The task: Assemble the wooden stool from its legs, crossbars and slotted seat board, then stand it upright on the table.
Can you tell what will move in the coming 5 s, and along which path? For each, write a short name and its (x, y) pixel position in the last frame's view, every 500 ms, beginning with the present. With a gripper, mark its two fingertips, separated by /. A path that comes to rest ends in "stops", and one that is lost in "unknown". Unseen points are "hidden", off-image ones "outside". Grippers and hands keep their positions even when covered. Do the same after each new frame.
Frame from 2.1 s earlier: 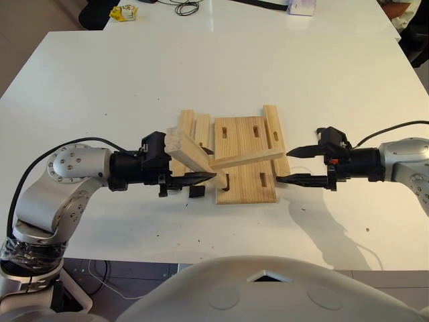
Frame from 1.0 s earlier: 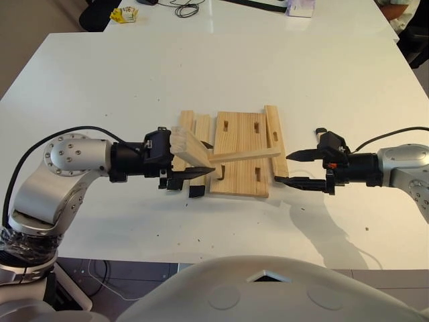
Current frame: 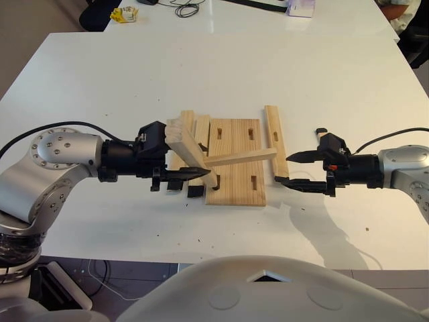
wooden stool leg: (190, 153) (192, 154) (188, 160) (189, 161) (195, 165) (199, 170) (197, 175) stops
short wooden crossbar: (241, 158) (243, 160) (241, 167) (238, 164) (243, 165) (245, 167) stops
wooden stool leg: (181, 150) (181, 150) (181, 150) (178, 150) (178, 150) (178, 150) (176, 150) (176, 150) (176, 150) (169, 150) (159, 149)
left gripper: (208, 150)/(211, 171) (210, 152)/(213, 173) (208, 157)/(210, 179) (207, 157)/(211, 177) (212, 159)/(216, 180) (214, 165)/(218, 186) (209, 174)/(214, 196) (176, 168)/(188, 196) (164, 162)/(182, 178) (157, 159)/(174, 169) (146, 161)/(166, 171)
right gripper: (286, 159)/(278, 181) (286, 158)/(278, 181) (287, 158)/(278, 181) (286, 160)/(280, 184) (285, 159)/(278, 182) (284, 158)/(276, 180) (285, 158)/(276, 180) (296, 153)/(292, 178) (300, 150)/(295, 174) (297, 151)/(291, 176) (293, 154)/(287, 178)

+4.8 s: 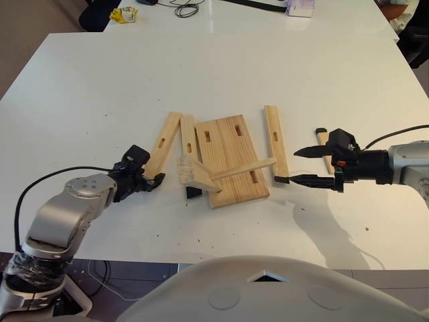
wooden stool leg: (160, 149) (158, 149) (156, 147) (148, 133) (149, 57) (208, 17) (233, 32) (241, 42) (249, 49) (251, 55) (252, 59)
left gripper: (147, 163)/(165, 174) (146, 159)/(167, 167) (146, 156)/(162, 163) (137, 146)/(152, 150) (144, 57)/(157, 58) (211, 0)/(224, 5) (219, 42)/(232, 58) (218, 62)/(230, 82) (221, 74)/(233, 94) (224, 81)/(236, 101) (227, 87)/(237, 107)
right gripper: (294, 154)/(288, 178) (292, 153)/(286, 177) (293, 149)/(287, 172) (305, 134)/(296, 155) (316, 77)/(305, 88) (275, 0)/(267, 8) (262, 37)/(260, 54) (263, 52)/(266, 62) (256, 39)/(254, 53) (245, 38)/(246, 50) (238, 40)/(241, 52)

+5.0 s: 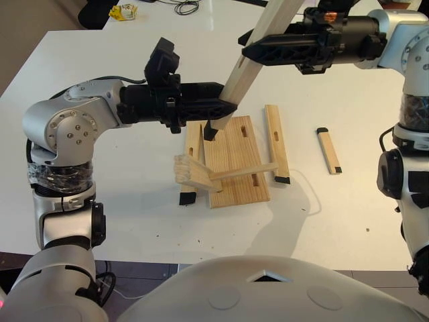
slotted wooden seat board: (233, 162) (233, 162) (233, 162) (233, 162) (233, 162) (233, 162) (233, 162) (231, 158) (228, 157) stops
wooden stool leg: (195, 174) (195, 174) (195, 174) (195, 174) (195, 174) (195, 174) (195, 174) (185, 162) (178, 156) stops
short wooden crossbar: (244, 170) (244, 170) (244, 170) (244, 170) (244, 170) (244, 170) (243, 170) (235, 166) (227, 163) stops
wooden stool leg: (252, 59) (256, 55) (282, 48) (328, 45) (334, 56) (340, 66) (329, 116) (313, 139) (306, 141) (297, 146) (287, 153)
wooden stool leg: (191, 161) (191, 161) (191, 161) (191, 161) (191, 161) (191, 161) (186, 158) stops
left gripper: (227, 87)/(237, 107) (223, 77)/(234, 95) (200, 95)/(209, 113) (169, 158)/(176, 185) (185, 173)/(193, 199) (201, 188)/(210, 213) (201, 190)/(211, 213) (193, 178)/(203, 200) (188, 173)/(199, 195) (187, 171)/(198, 193) (187, 168)/(199, 190)
right gripper: (238, 40)/(241, 52) (242, 40)/(243, 53) (272, 35)/(269, 47) (322, 27)/(317, 39) (317, 46)/(314, 60) (313, 65)/(312, 81) (296, 117)/(298, 139) (284, 137)/(286, 159) (278, 138)/(278, 160) (272, 141)/(271, 163) (264, 148)/(263, 169)

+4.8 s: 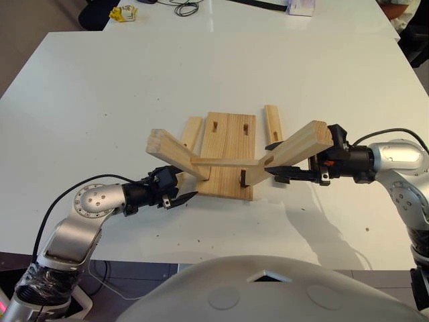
slotted wooden seat board: (227, 156) (227, 155) (226, 153) (226, 152) (225, 152) (223, 150) (222, 147) (223, 146) (225, 145) (230, 142) (231, 141)
wooden stool leg: (176, 155) (177, 152) (177, 149) (177, 147) (176, 147) (174, 147) (175, 147) (180, 148) (185, 147) (192, 140) (191, 138)
short wooden crossbar: (225, 162) (225, 160) (225, 158) (224, 155) (223, 155) (221, 154) (222, 150) (226, 147) (230, 146) (235, 141) (235, 141)
wooden stool leg: (288, 154) (286, 152) (283, 151) (281, 150) (279, 148) (276, 145) (274, 140) (277, 136) (280, 134) (281, 129) (279, 130)
left gripper: (187, 170)/(198, 192) (187, 166)/(199, 188) (188, 163)/(200, 184) (187, 158)/(200, 179) (180, 152)/(194, 171) (175, 149)/(189, 167) (179, 151)/(193, 169) (185, 154)/(199, 172) (191, 155)/(203, 175) (202, 159)/(212, 182) (203, 159)/(212, 183)
right gripper: (265, 148)/(264, 169) (262, 147)/(262, 168) (260, 146)/(260, 168) (258, 145)/(258, 167) (256, 144)/(257, 166) (253, 141)/(254, 162) (252, 137)/(254, 157) (255, 133)/(256, 153) (258, 131)/(260, 151) (260, 128)/(262, 146) (259, 128)/(260, 146)

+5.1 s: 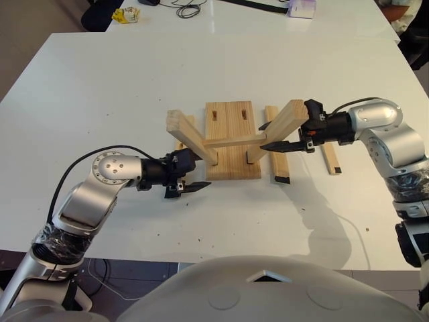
slotted wooden seat board: (231, 141) (227, 137) (249, 156) (239, 143) (241, 146) stops
wooden stool leg: (190, 138) (185, 134) (190, 132) (187, 139) (195, 142) (199, 142) (200, 142) (200, 142) (200, 142) (198, 141) (195, 141)
short wooden crossbar: (235, 141) (229, 137) (230, 154) (234, 145) (241, 148) (245, 149) (245, 149) (245, 149) (245, 149) (243, 149) (241, 150)
wooden stool leg: (279, 131) (271, 126) (270, 164) (280, 136) (288, 139) (292, 142) (292, 143) (292, 143) (292, 143) (291, 144) (289, 145)
wooden stool leg: (276, 144) (276, 144) (309, 157) (364, 189) stops
short wooden crossbar: (329, 151) (329, 151) hidden hidden hidden hidden hidden hidden (400, 189) stops
left gripper: (202, 159)/(212, 182) (199, 155)/(207, 178) (206, 158)/(216, 182) (206, 162)/(217, 184) (208, 163)/(219, 187) (206, 160)/(216, 187) (185, 139)/(200, 164) (159, 114)/(180, 136) (133, 88)/(161, 107) (135, 82)/(163, 100) (143, 80)/(172, 98)
right gripper: (259, 129)/(259, 147) (251, 125)/(253, 143) (254, 161)/(248, 188) (260, 146)/(254, 168) (270, 143)/(264, 173) (271, 135)/(270, 172) (289, 105)/(288, 144) (311, 69)/(310, 109) (334, 34)/(331, 74) (312, 45)/(310, 83) (280, 68)/(277, 104)

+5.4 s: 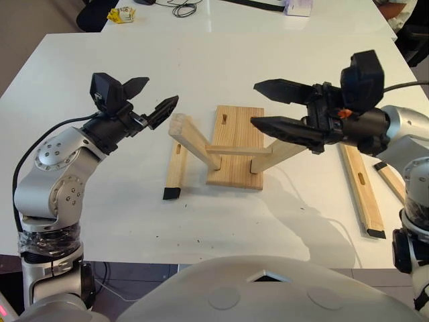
slotted wooden seat board: (237, 148) (238, 148) (239, 148) (239, 148) (240, 142) (238, 134) (237, 134) (238, 134) (247, 135) (255, 139) (260, 143)
wooden stool leg: (193, 141) (194, 140) (195, 140) (195, 140) (199, 133) (203, 126) (199, 125) (204, 127) (228, 132) (257, 141) (273, 147)
short wooden crossbar: (239, 150) (239, 150) (240, 150) (240, 150) (242, 143) (244, 131) (240, 130) (245, 131) (265, 131) (284, 128) (295, 126)
wooden stool leg: (287, 146) (287, 146) (287, 146) (287, 147) (287, 138) (287, 122) (284, 121) (289, 122) (307, 116) (316, 108) (320, 103)
left gripper: (149, 78)/(178, 96) (143, 96)/(175, 112) (137, 109)/(172, 123) (135, 102)/(175, 119) (151, 92)/(189, 117) (138, 89)/(177, 110) (131, 86)/(172, 105) (157, 86)/(194, 110) (186, 87)/(218, 113) (225, 86)/(255, 113) (249, 85)/(280, 113)
right gripper: (253, 86)/(251, 120) (301, 95)/(289, 114) (337, 102)/(317, 110) (320, 103)/(302, 114) (307, 92)/(288, 100) (346, 81)/(323, 85) (339, 79)/(316, 83) (311, 90)/(293, 98) (321, 114)/(310, 129) (300, 131)/(293, 149) (282, 139)/(277, 159)

